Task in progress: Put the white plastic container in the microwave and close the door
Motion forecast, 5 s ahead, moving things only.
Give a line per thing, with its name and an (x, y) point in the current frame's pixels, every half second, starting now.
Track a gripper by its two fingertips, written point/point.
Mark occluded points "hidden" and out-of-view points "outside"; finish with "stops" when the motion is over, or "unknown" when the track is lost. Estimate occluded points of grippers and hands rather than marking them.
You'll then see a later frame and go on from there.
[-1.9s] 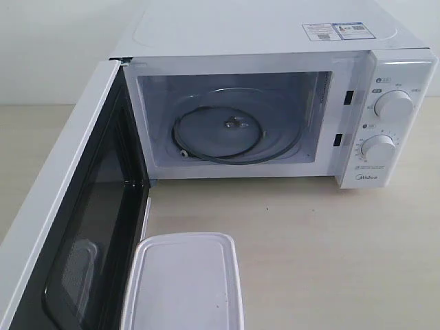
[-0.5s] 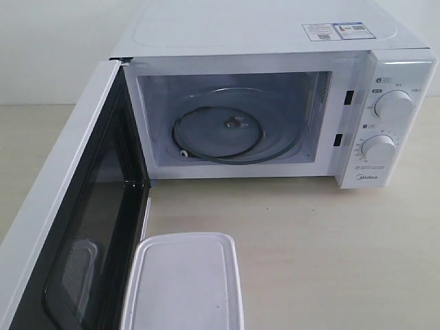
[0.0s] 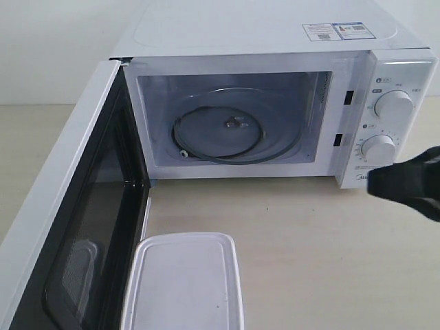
white plastic container: (184, 293) (184, 293) (184, 293) (184, 293) (184, 293) (184, 293) (182, 293) (178, 292) (190, 275) (208, 258) (230, 245)
white microwave door: (81, 221) (81, 221) (81, 221) (81, 221) (81, 221) (81, 221) (79, 221) (69, 218) stops
robot's right gripper: (370, 180)/(370, 180) (273, 224)/(273, 224) (257, 285)/(257, 285) (241, 298)/(265, 301) (222, 299)/(247, 299) (220, 288)/(246, 290) (219, 300)/(237, 304) (222, 298)/(227, 299) (231, 269)/(236, 270) (249, 231)/(254, 232) (285, 227)/(291, 227)

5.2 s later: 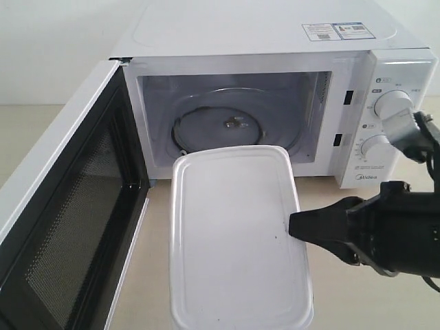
white plastic container: (239, 240) (243, 242) (244, 233) (237, 187) (240, 184) (229, 154) (224, 131) (232, 121) (224, 119) (219, 118) (221, 125)
robot's right gripper: (293, 220)/(299, 221) (296, 216)/(302, 217) (308, 228)/(314, 230) (282, 201)/(287, 206) (270, 189)/(275, 193) (259, 163)/(262, 169) (243, 144)/(246, 149) (255, 130)/(258, 135) (242, 126)/(244, 132) (238, 124)/(240, 130) (235, 110)/(248, 135)

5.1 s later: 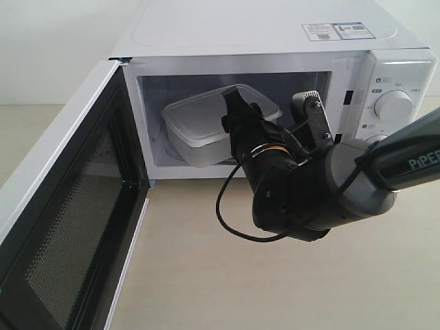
white plastic container: (221, 126) (221, 126) (221, 124) (221, 119) stops
robot's right gripper: (234, 108)/(248, 136) (207, 133)/(236, 148) (235, 159)/(236, 159) (199, 137)/(199, 137) (210, 131)/(210, 130) (219, 160)/(219, 160) (204, 217)/(204, 217) outside outside outside (303, 249)/(303, 248)

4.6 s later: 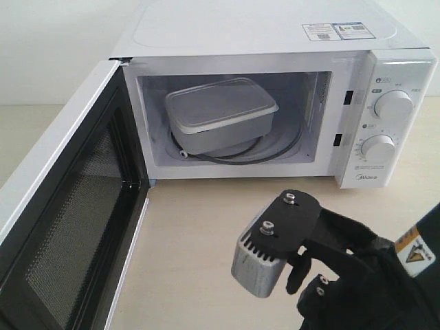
robot's right gripper: outside (344, 171)/(344, 171) outside outside outside stops

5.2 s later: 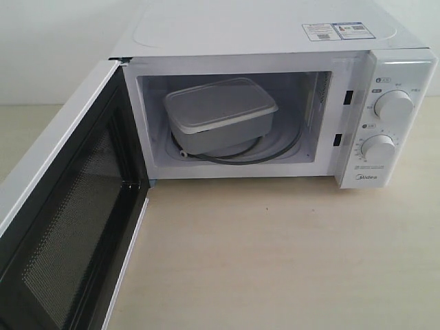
white microwave door: (65, 215) (88, 224) (203, 194) (233, 166) (242, 154) (245, 146) (243, 133) stops
robot's left gripper: outside (40, 196)/(42, 196) (94, 128)/(95, 128) (112, 94)/(113, 94) (127, 85)/(129, 85) (181, 89)/(183, 89) (188, 85)/(189, 85) (149, 47)/(151, 48) (100, 90)/(102, 90) (83, 83)/(85, 84) (88, 91)/(90, 92)
robot's right gripper: outside outside outside outside outside outside outside outside outside outside (390, 125)/(390, 125)

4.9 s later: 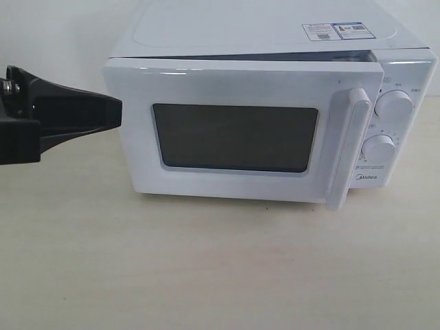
robot's left gripper: (87, 91)/(89, 91) (88, 91)/(90, 92) (88, 92)/(90, 93) (87, 91)/(89, 91) (83, 102)/(86, 102) (83, 99)/(85, 99) (84, 101)/(86, 101) (84, 101)/(86, 101) (84, 101)/(86, 102) (56, 72)/(58, 72) (20, 91)/(21, 92)
robot's right gripper: outside (315, 105)/(315, 105) (311, 98)/(311, 98) (314, 80)/(314, 80) (322, 77)/(322, 77) (328, 64)/(329, 64) (326, 68)/(327, 68) (320, 70)/(321, 70) (314, 67)/(315, 67) (321, 60)/(321, 60) (358, 44)/(358, 44)

